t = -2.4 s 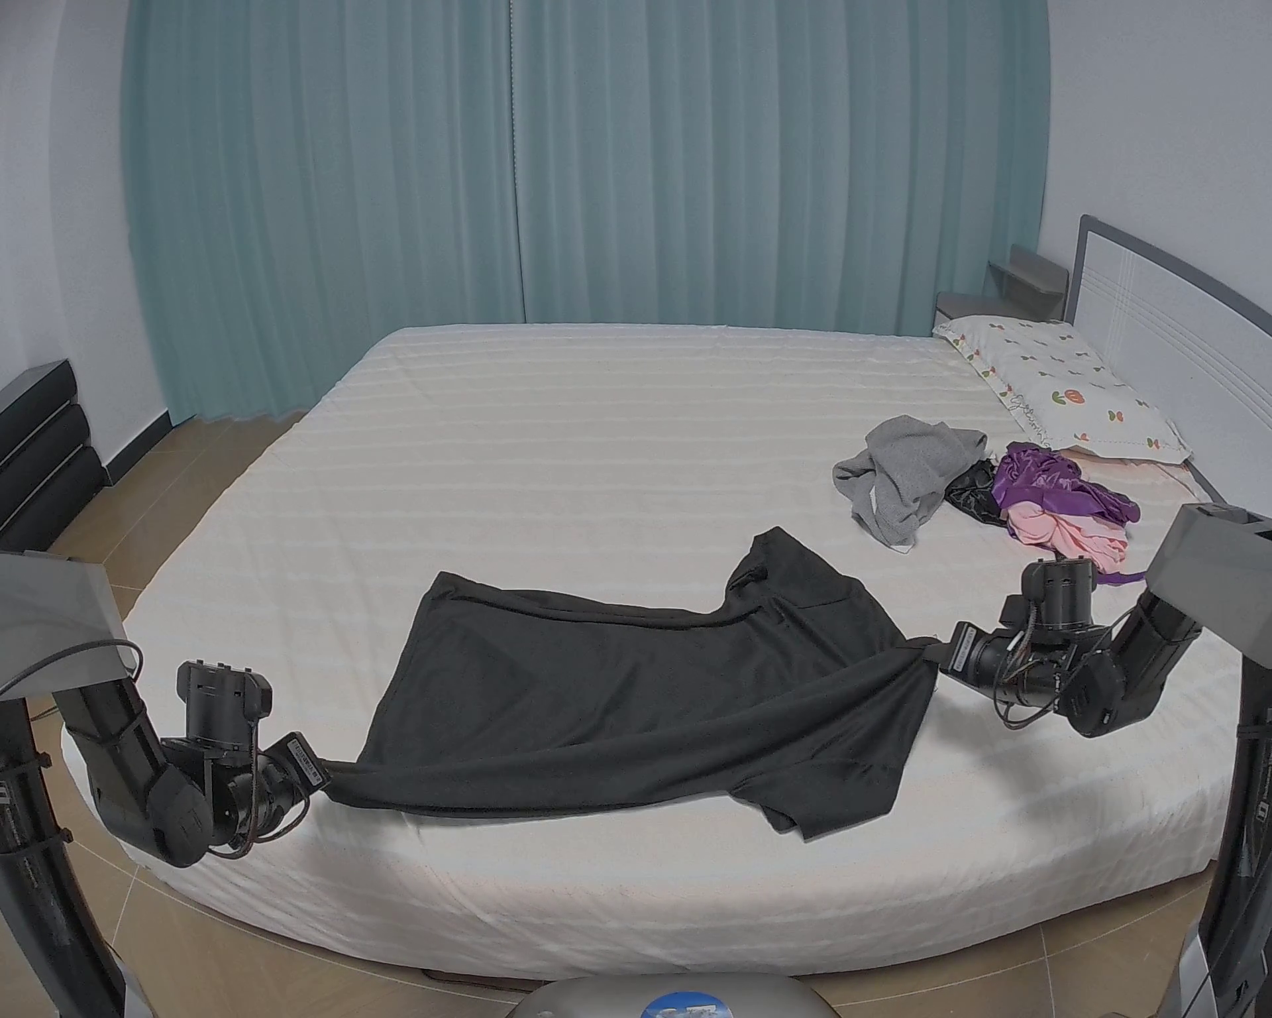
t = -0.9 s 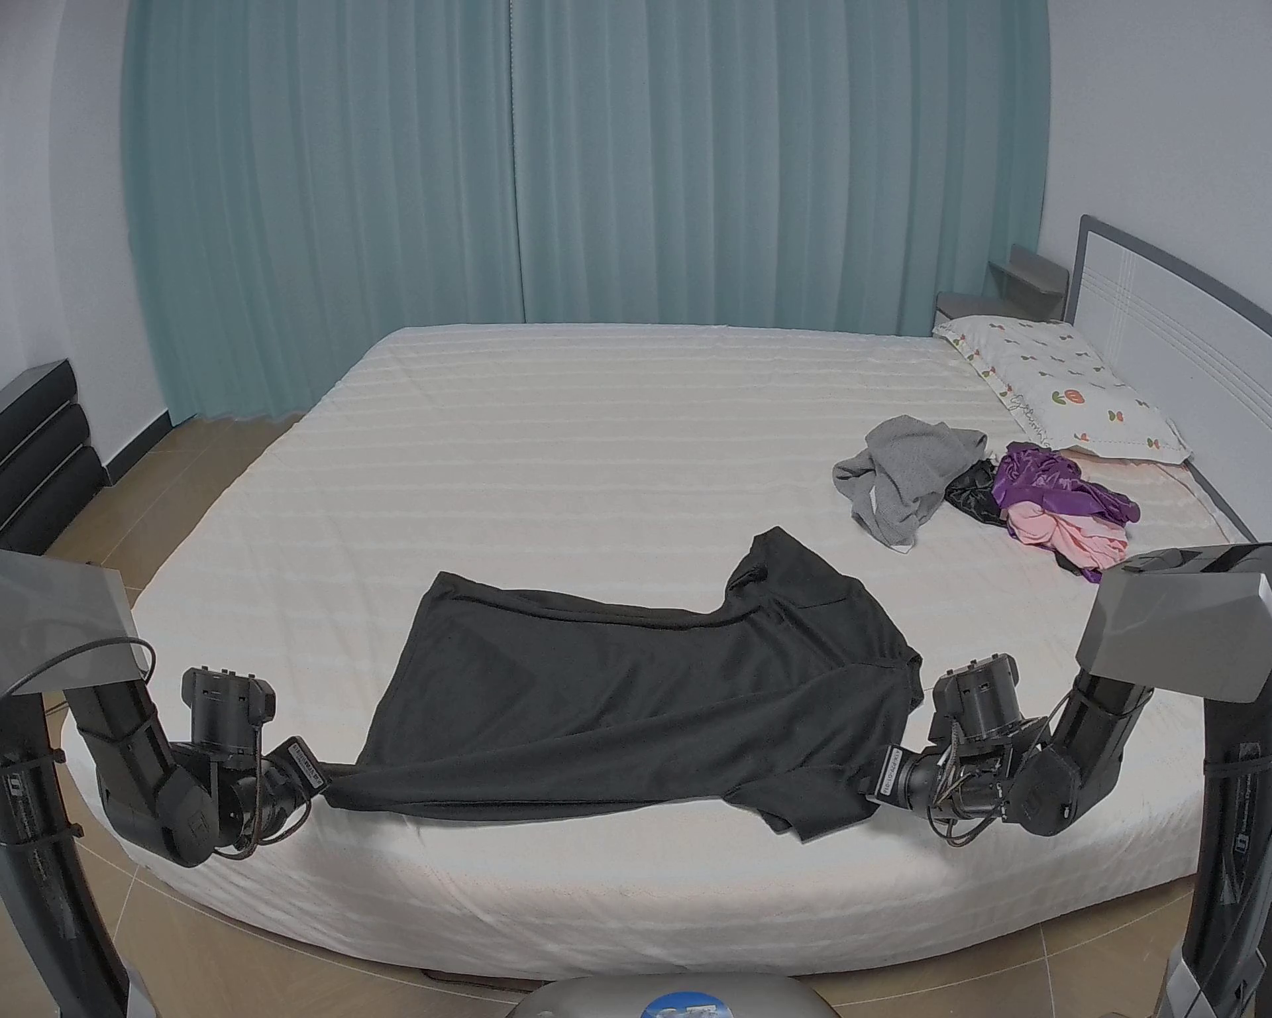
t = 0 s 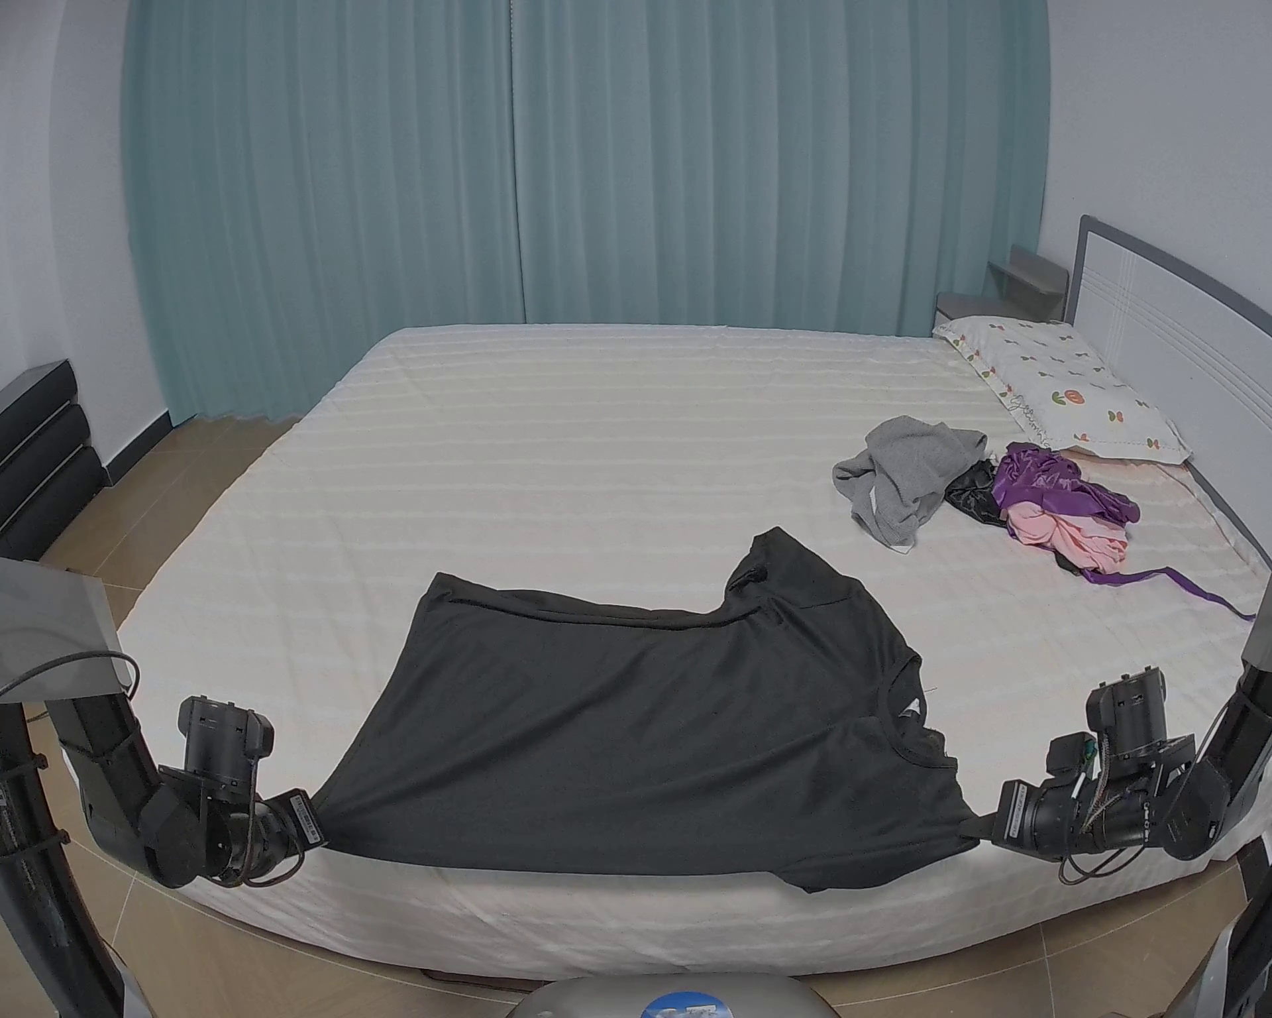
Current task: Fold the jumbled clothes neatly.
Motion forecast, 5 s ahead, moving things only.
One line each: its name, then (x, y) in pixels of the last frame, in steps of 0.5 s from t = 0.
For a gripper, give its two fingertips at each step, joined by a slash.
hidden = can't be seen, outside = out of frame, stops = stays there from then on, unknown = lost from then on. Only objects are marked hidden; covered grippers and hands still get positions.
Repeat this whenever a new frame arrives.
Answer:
black T-shirt: (662, 730) (662, 756) (663, 756) (665, 755) (670, 753) (670, 758) (669, 760) (673, 762) (688, 767) (690, 799) (690, 808)
robot's left gripper: (293, 832)/(297, 830) (302, 871)/(307, 870) (311, 880)/(316, 879) (310, 886)/(315, 886) (320, 901)/(324, 901) (296, 893)/(371, 875) (294, 839)/(367, 802) (298, 825)/(367, 781) (306, 821)/(372, 770) (315, 824)/(381, 774) (317, 825)/(383, 774)
robot's right gripper: (964, 829)/(967, 830) (951, 866)/(968, 869) (906, 828)/(972, 841) (947, 821)/(954, 823) (989, 789)/(992, 790) (948, 781)/(1003, 798) (940, 746)/(990, 789) (942, 739)/(989, 785) stops

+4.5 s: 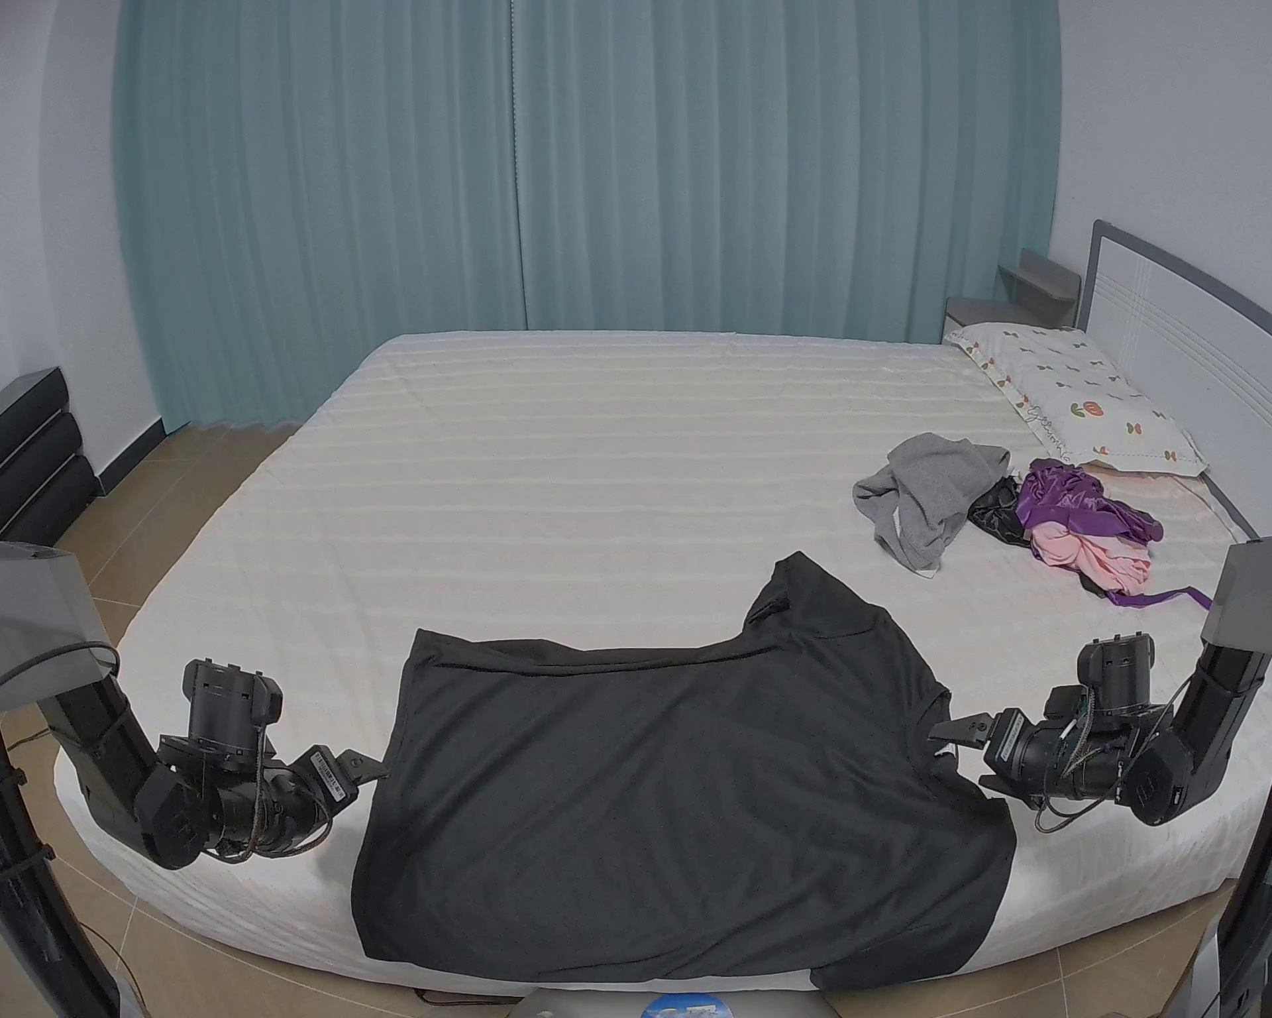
black T-shirt: (690, 799) (690, 808) (692, 825) (692, 825) (692, 825) (692, 825) (691, 824) (688, 818) (688, 815) (687, 814) (685, 801)
robot's left gripper: (315, 824)/(381, 774) (317, 825)/(383, 774) (321, 828)/(387, 778) (331, 788)/(395, 733) (382, 673)/(440, 620) (402, 665)/(461, 623) (426, 659)/(433, 655) (413, 634)/(417, 631) (409, 627)/(413, 624) (413, 627)/(417, 624) (401, 608)/(405, 606)
robot's right gripper: (933, 735)/(981, 780) (932, 735)/(980, 780) (930, 736)/(979, 781) (928, 735)/(976, 780) (924, 741)/(973, 785) (916, 749)/(967, 791) (912, 732)/(964, 775) (895, 633)/(949, 677) (866, 618)/(919, 655) (872, 637)/(894, 650) (907, 592)/(910, 594)

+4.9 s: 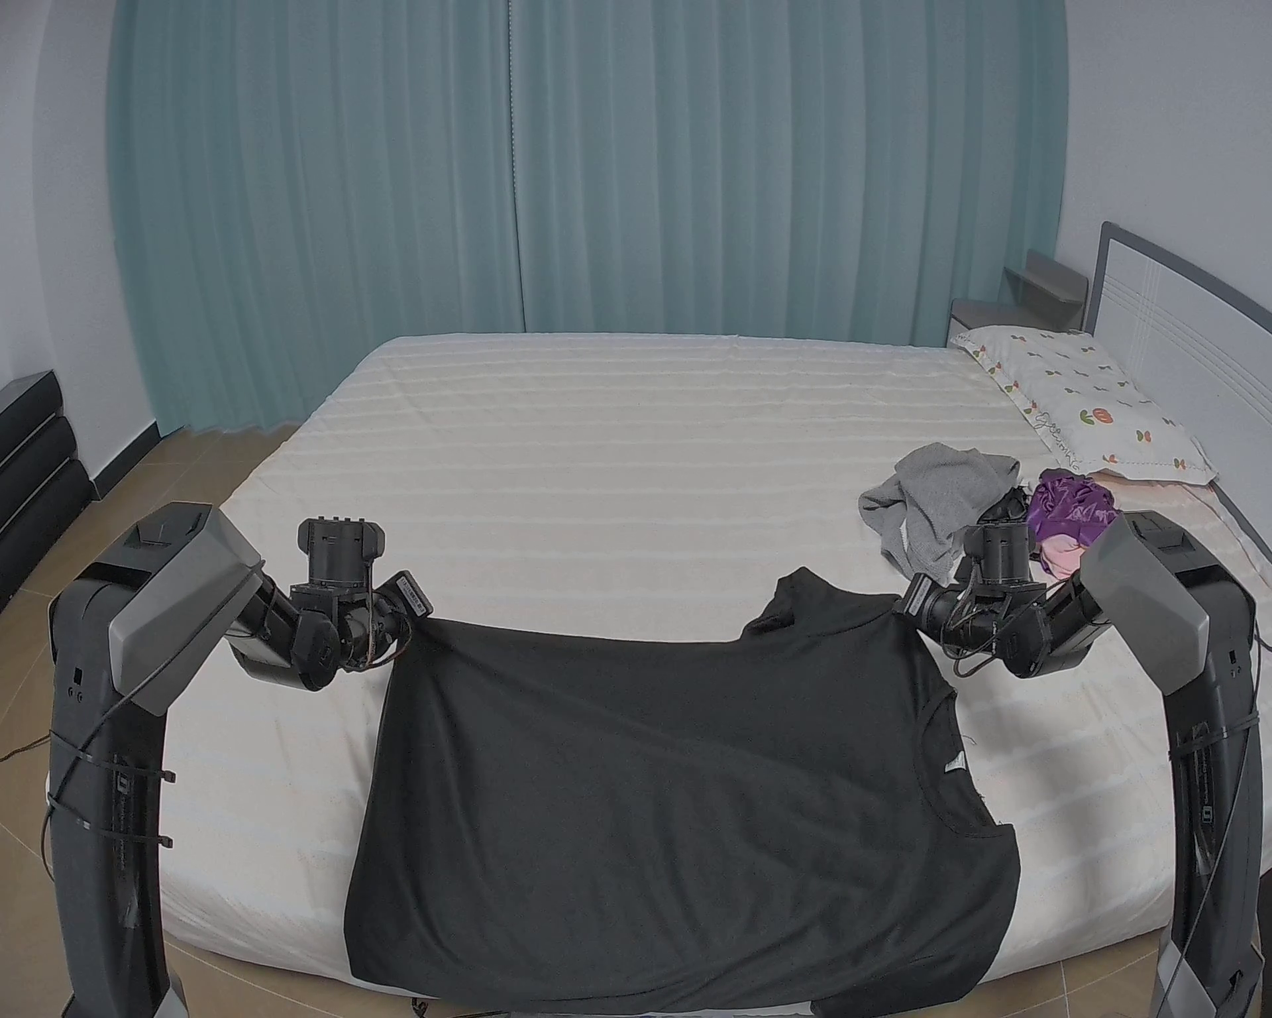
black T-shirt: (686, 807) (684, 773) (680, 747) (680, 756) (680, 771) (680, 775) (680, 777) (680, 756) (679, 730) stops
robot's left gripper: (404, 613)/(408, 610) (388, 582)/(391, 579) (381, 550)/(384, 547) (397, 568)/(400, 565) (414, 598)/(417, 595) (385, 634)/(439, 591) (355, 670)/(408, 616) (340, 767)/(393, 705) (334, 812)/(390, 753) (332, 852)/(401, 813) (351, 840)/(426, 816)
robot's right gripper: (899, 610)/(902, 612) (930, 530)/(933, 532) (931, 495)/(933, 498) (912, 519)/(914, 521) (894, 562)/(897, 564) (875, 567)/(925, 605) (912, 615)/(960, 661) (946, 691)/(989, 746) (947, 726)/(991, 782) (934, 746)/(981, 799) (930, 749)/(978, 801)

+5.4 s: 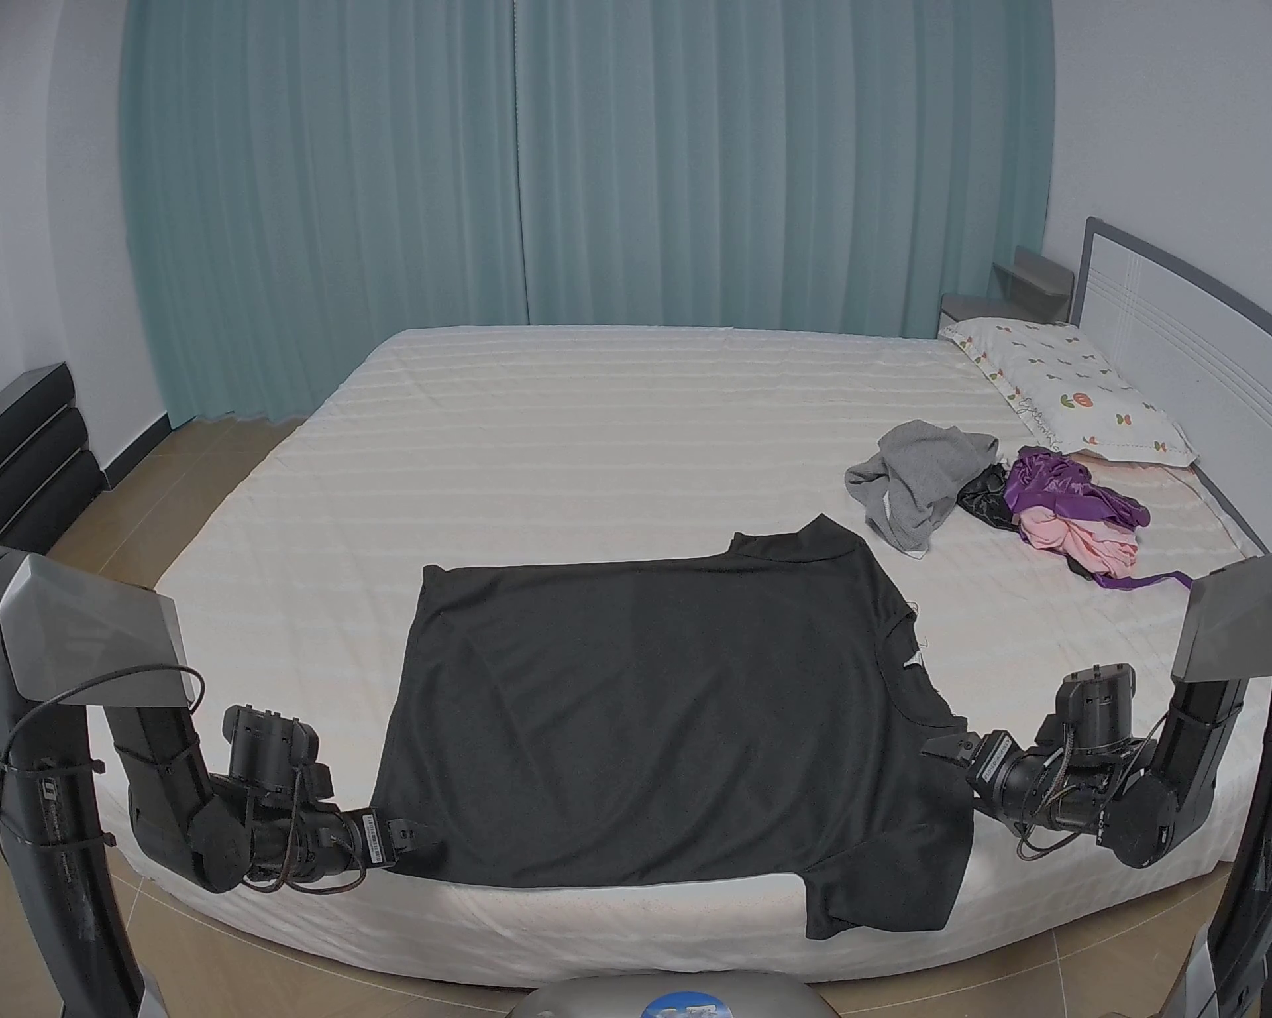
robot's left gripper: (356, 848)/(432, 836) (385, 854)/(395, 853) (368, 848)/(372, 848) (369, 851)/(373, 850) (368, 846)/(371, 845) stops
robot's right gripper: (927, 750)/(975, 801) (927, 747)/(974, 798) (922, 772)/(975, 814) (927, 779)/(983, 815) (956, 767)/(959, 769) (948, 731)/(951, 733) (937, 716)/(940, 719) (916, 720)/(968, 756) (900, 794)/(952, 822) (888, 808)/(943, 835) (902, 815)/(924, 825)

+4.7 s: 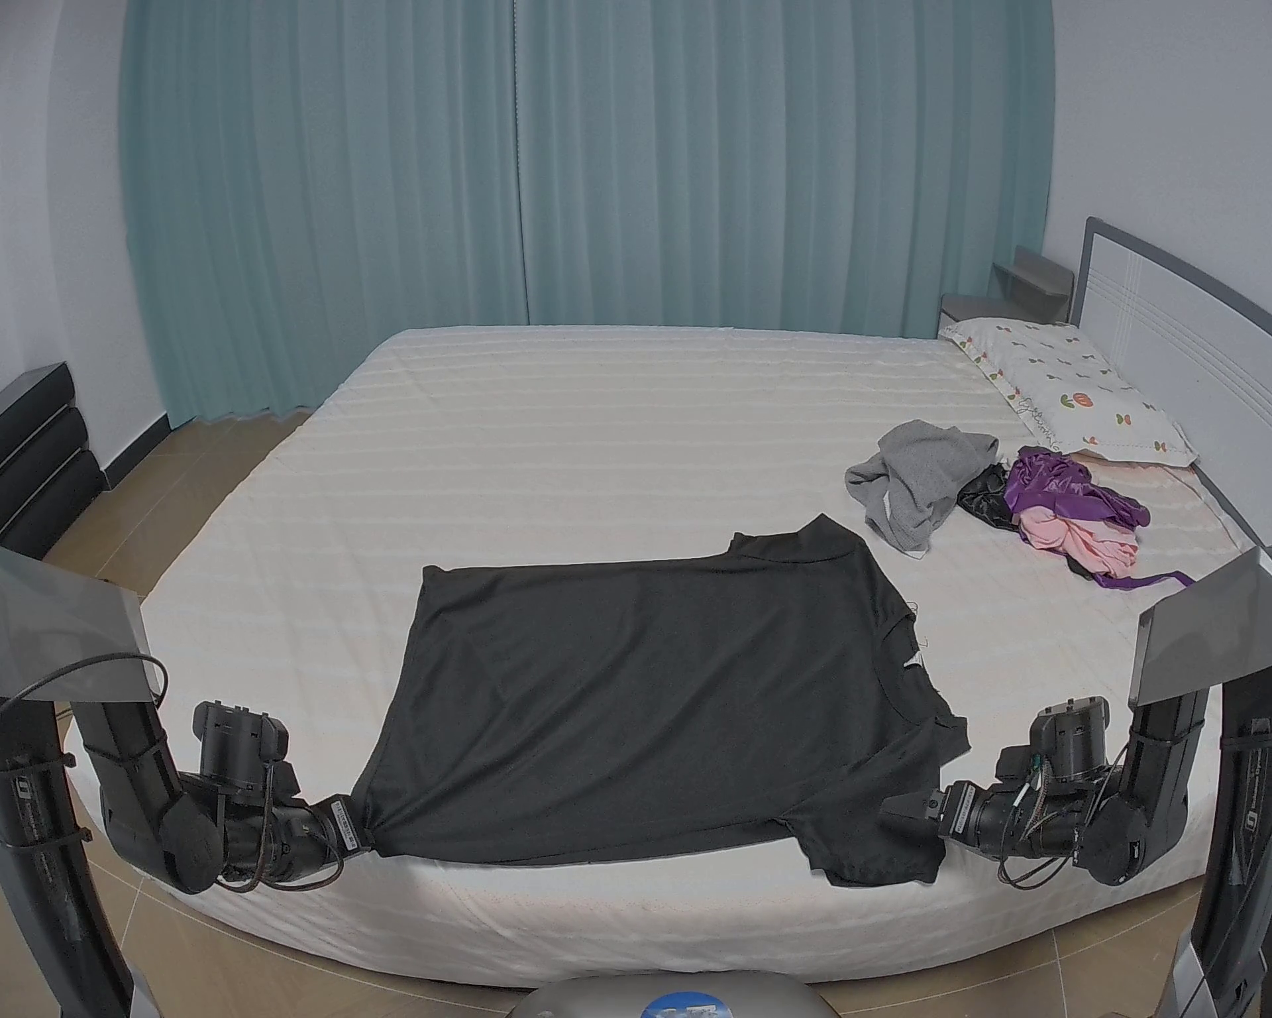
black T-shirt: (664, 704) (664, 704) (668, 710) (671, 720) (676, 731) (678, 750) (678, 773) (676, 782) (679, 750) (681, 730) (679, 729)
robot's left gripper: (364, 840)/(368, 838) (364, 841)/(368, 839) (358, 839)/(361, 837) (350, 857)/(354, 856) (353, 875)/(357, 874) (350, 905)/(355, 906) (343, 930)/(348, 931) (332, 936)/(336, 937) (338, 849)/(342, 848) (337, 790)/(341, 789) (320, 821)/(324, 819)
robot's right gripper: (885, 806)/(940, 833) (921, 821)/(924, 822) (956, 831)/(959, 832) (979, 848)/(982, 850) (993, 891)/(996, 892) (1006, 910)/(1009, 911) (1015, 927)/(1019, 927) (1023, 926)/(1027, 925) (1025, 861)/(1028, 862) (1025, 794)/(1028, 795) (1021, 795)/(1025, 796)

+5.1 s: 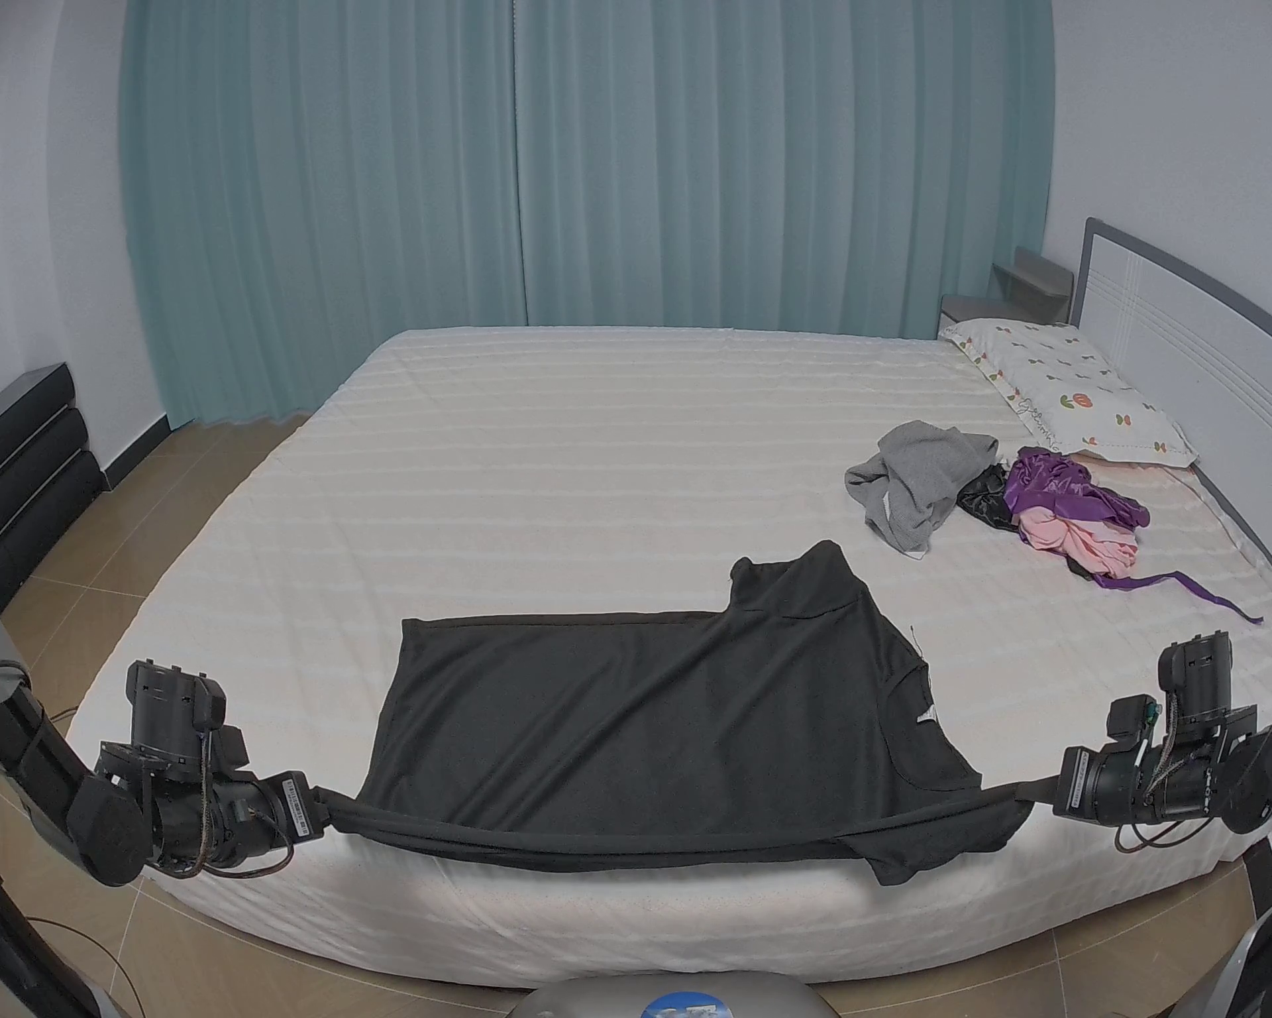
black T-shirt: (678, 730) (675, 727) (671, 726) (669, 726) (668, 726) (668, 726) (668, 726) (656, 733) (650, 750) stops
robot's left gripper: (318, 816)/(323, 815) (332, 767)/(336, 766) (358, 746)/(362, 744) (381, 740)/(385, 738) (356, 760)/(424, 722) (341, 769)/(401, 714) (334, 795)/(389, 731) (334, 784)/(388, 720) (342, 794)/(396, 732) (371, 794)/(437, 743) (359, 716)/(406, 651)
robot's right gripper: (1021, 793)/(1025, 794) (1011, 753)/(1015, 754) (983, 726)/(987, 728) (948, 721)/(951, 722) (905, 703)/(956, 735) (926, 695)/(972, 755) (928, 717)/(972, 777) (922, 728)/(968, 787) (915, 740)/(963, 797) stops

